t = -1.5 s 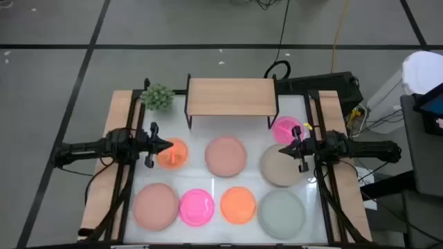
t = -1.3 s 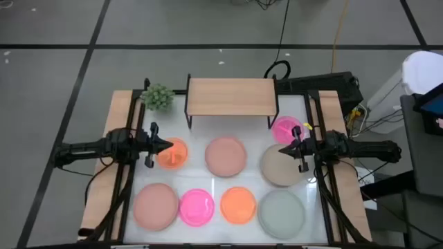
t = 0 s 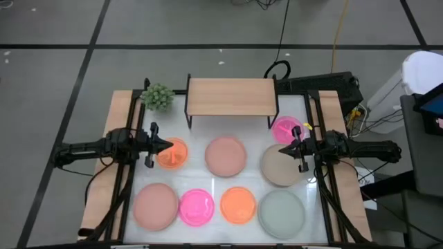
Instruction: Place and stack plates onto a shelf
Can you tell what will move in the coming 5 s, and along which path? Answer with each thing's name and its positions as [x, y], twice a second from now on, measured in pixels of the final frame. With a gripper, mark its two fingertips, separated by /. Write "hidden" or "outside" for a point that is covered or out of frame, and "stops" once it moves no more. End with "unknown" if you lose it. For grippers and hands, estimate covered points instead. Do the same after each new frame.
robot's left gripper: [174, 145]/[174, 146] [174, 145]/[174, 146] [174, 145]/[174, 146] [174, 145]/[174, 146] [174, 145]/[174, 146] [174, 145]/[174, 146] [174, 145]/[174, 146] [169, 136]/[169, 137] [168, 126]/[168, 127] [185, 138]/[185, 139] [198, 154]/[198, 155]
robot's right gripper: [277, 152]/[277, 152] [277, 152]/[277, 152] [277, 152]/[277, 152] [279, 150]/[279, 150] [284, 137]/[284, 137] [284, 123]/[284, 123] [276, 124]/[276, 124] [273, 129]/[273, 129] [272, 134]/[272, 134] [273, 142]/[273, 142] [282, 164]/[282, 164]

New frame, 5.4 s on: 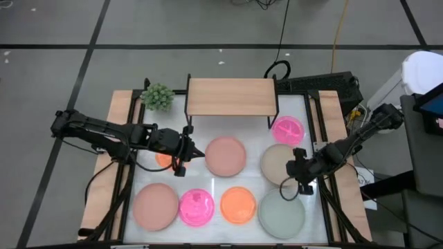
beige plate: [282, 165] [282, 165] [283, 164] [284, 163] [281, 163] [275, 158] [265, 144] [254, 133] [244, 122] [237, 119] [233, 118]
robot's left gripper: [205, 155]/[205, 156] [205, 155]/[205, 156] [205, 155]/[205, 156] [205, 155]/[205, 156] [205, 155]/[205, 156] [204, 158]/[204, 159] [204, 160]/[204, 161] [209, 161]/[209, 162] [215, 154]/[215, 155] [216, 127]/[216, 136] [219, 129]/[217, 138]
robot's right gripper: [291, 178]/[291, 177] [294, 185]/[292, 179] [295, 185]/[294, 180] [294, 181]/[294, 180] [289, 183]/[289, 183] [284, 177]/[284, 177] [274, 166]/[274, 166] [264, 155]/[264, 155] [257, 140]/[257, 140] [252, 137]/[252, 137] [248, 135]/[248, 135]

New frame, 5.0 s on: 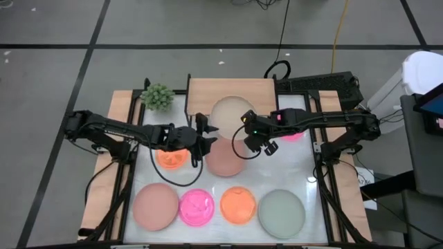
beige plate: [233, 118] [231, 121] [229, 124] [230, 119] [228, 114] [219, 97] [213, 92] stops
robot's left gripper: [219, 129]/[217, 138] [217, 129]/[216, 134] [218, 139]/[217, 140] [219, 138]/[218, 139] [218, 133]/[218, 134] [215, 116]/[214, 117] [211, 111]/[211, 112] [210, 108]/[211, 112] [211, 106]/[211, 110] [211, 103]/[214, 110] [215, 109]/[218, 119]
robot's right gripper: [248, 135]/[248, 135] [247, 138]/[247, 138] [246, 137]/[245, 136] [237, 142]/[235, 136] [238, 152]/[234, 141] [251, 161]/[249, 149] [248, 165]/[247, 153] [252, 164]/[251, 152] stops

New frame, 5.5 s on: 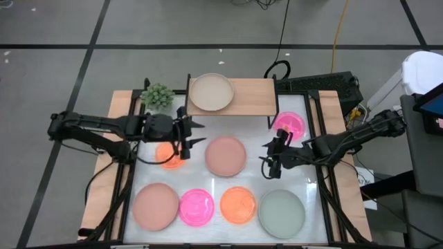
robot's left gripper: [205, 127]/[206, 138] [202, 137]/[202, 148] [201, 145]/[202, 155] stops
robot's right gripper: [259, 157]/[261, 146] [271, 154]/[275, 145] [283, 144]/[288, 137] [279, 139]/[284, 132] [282, 140]/[288, 133] [284, 139]/[288, 133] [284, 137]/[285, 135] [283, 137]/[283, 137] [282, 137]/[282, 137] [285, 135]/[285, 135] [288, 130]/[288, 130]

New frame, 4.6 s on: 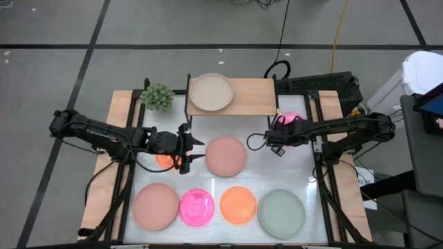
small translucent magenta plate: [291, 128] [299, 121] [291, 109] [272, 94] [258, 91] [255, 92] stops
robot's left gripper: [205, 145]/[205, 155] [205, 145]/[205, 155] [206, 144]/[207, 155] [206, 144]/[206, 155] [206, 144]/[206, 155] [206, 144]/[206, 155] [206, 144]/[206, 155] [206, 144]/[206, 155] [206, 144]/[206, 155] [206, 144]/[206, 155] [200, 160]/[199, 171]
robot's right gripper: [286, 134]/[286, 134] [292, 129]/[292, 129] [288, 118]/[288, 118] [268, 107]/[268, 107] [255, 104]/[255, 104] [255, 105]/[255, 105] [255, 107]/[255, 107] [254, 107]/[254, 107] [253, 107]/[253, 107] [251, 112]/[252, 108] [244, 147]/[245, 143]

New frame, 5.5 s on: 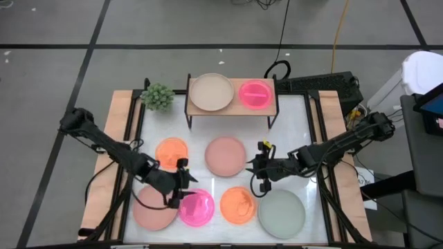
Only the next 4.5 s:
large dusty pink plate: [226, 156] [226, 156] [226, 156] [224, 153] [227, 153] [233, 149] [231, 127] [219, 105] [208, 78] [210, 78]
robot's left gripper: [198, 182]/[196, 193] [206, 174]/[204, 184] [211, 167]/[209, 173] [213, 168]/[212, 169] [219, 171]/[219, 172] [223, 168]/[223, 168] [223, 147]/[223, 148] [216, 126]/[216, 127] [207, 101]/[207, 102] [211, 104]/[210, 105]
robot's right gripper: [246, 168]/[245, 163] [247, 169]/[247, 164] [245, 170]/[246, 166] [246, 173]/[246, 168] [247, 172]/[247, 168] [250, 178]/[249, 174] [250, 178]/[249, 174] [250, 178]/[249, 173] [248, 173]/[247, 169] [247, 170]/[246, 165]

